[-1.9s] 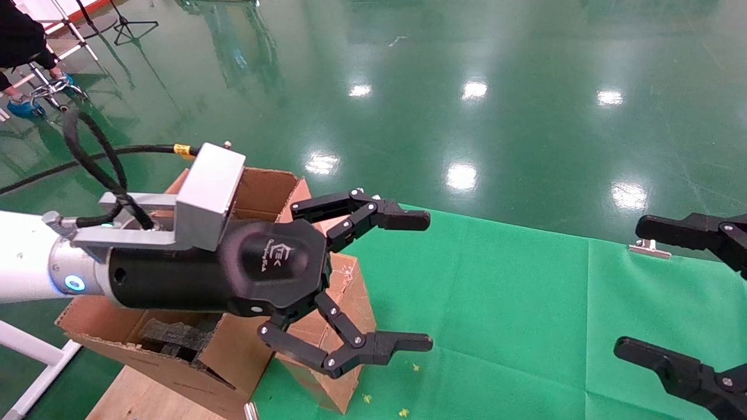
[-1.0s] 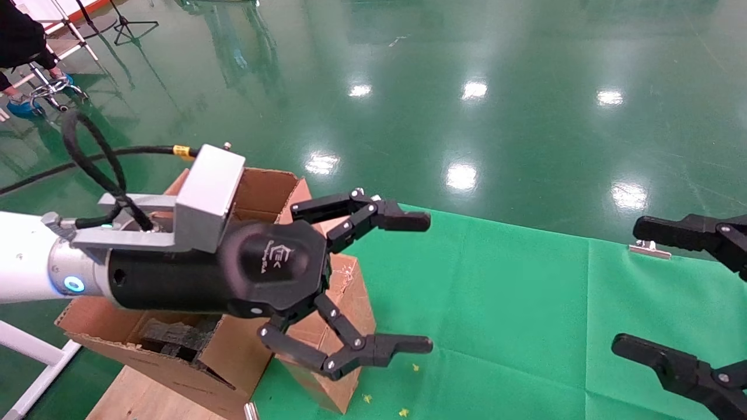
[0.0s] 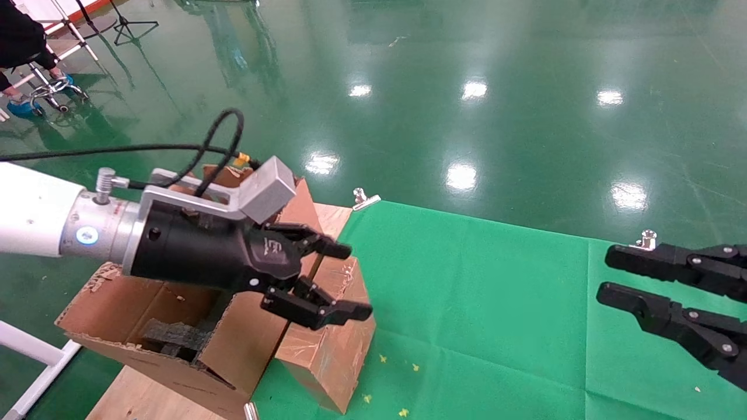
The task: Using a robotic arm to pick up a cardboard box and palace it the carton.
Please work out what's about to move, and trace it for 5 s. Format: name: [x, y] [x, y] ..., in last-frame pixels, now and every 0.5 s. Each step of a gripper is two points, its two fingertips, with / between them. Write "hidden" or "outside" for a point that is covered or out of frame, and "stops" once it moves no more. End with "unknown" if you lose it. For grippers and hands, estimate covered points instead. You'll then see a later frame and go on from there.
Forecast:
small taped cardboard box: [328, 331] [328, 331] [328, 331] [328, 331] [328, 331] [335, 338] [316, 213] [177, 125] [127, 210] [148, 249] [160, 265]
robot's left gripper: [364, 314]/[352, 263] [347, 309]/[327, 270] [340, 337]/[316, 299] [337, 346]/[313, 308] [337, 344]/[317, 312] [337, 329]/[325, 311] [305, 195]/[298, 190] [166, 128]/[160, 126] [122, 194]/[117, 192] [136, 233]/[131, 231] [150, 257]/[145, 255]
robot's right gripper: [724, 333]/[732, 286] [722, 312]/[723, 302] [722, 310]/[723, 304] [722, 312]/[723, 302] [723, 328]/[730, 289] [737, 360]/outside outside stops

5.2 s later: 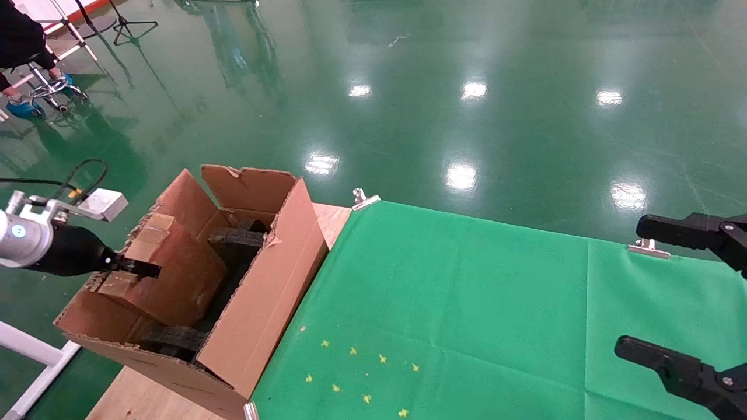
small taped cardboard box: [165, 272] [165, 279] [177, 287] [180, 290] [183, 294] [191, 298] [202, 303] [210, 307] stops
robot's left gripper: [151, 264]/[146, 262] [155, 269]/[150, 267] [169, 282]/[164, 280] [177, 293]/[172, 291] [179, 292]/[172, 289] [184, 283]/[167, 277] [204, 232]/[175, 224] [236, 149]/[209, 155] [262, 138]/[238, 143] [316, 156]/[295, 145] [364, 191]/[348, 158]

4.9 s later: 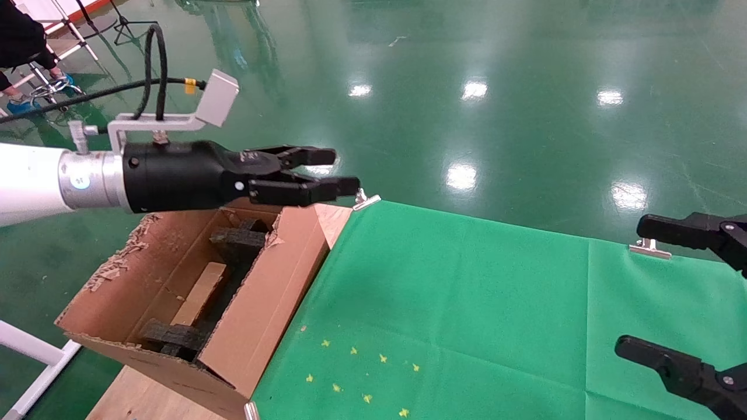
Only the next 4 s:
robot's left gripper: [355, 182]/[337, 155] [396, 239]/[386, 181] [425, 329]/[424, 229] [427, 343]/[428, 236] [426, 335]/[426, 232] stops

